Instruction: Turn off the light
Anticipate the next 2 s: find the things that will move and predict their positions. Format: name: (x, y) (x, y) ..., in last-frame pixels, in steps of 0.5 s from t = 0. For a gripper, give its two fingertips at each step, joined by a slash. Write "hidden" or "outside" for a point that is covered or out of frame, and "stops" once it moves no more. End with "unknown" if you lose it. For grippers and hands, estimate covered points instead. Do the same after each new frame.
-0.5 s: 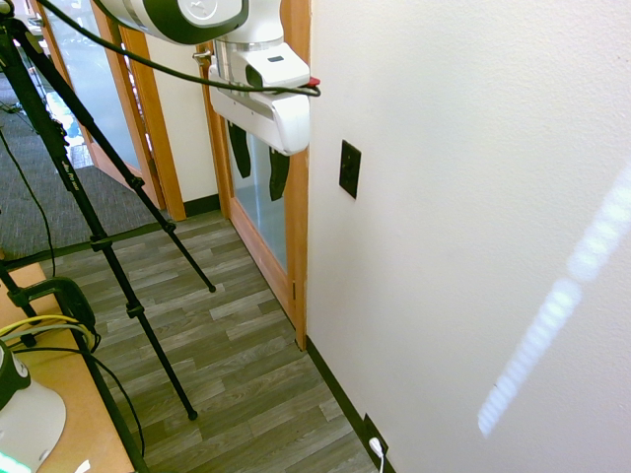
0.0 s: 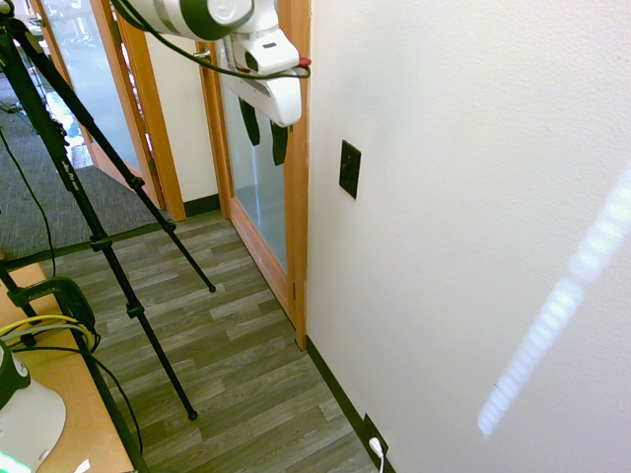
gripper: (280, 161)/(259, 145) (332, 181)/(319, 163) (348, 179)/(336, 163) (349, 172)/(340, 161) (347, 172)/(344, 168)

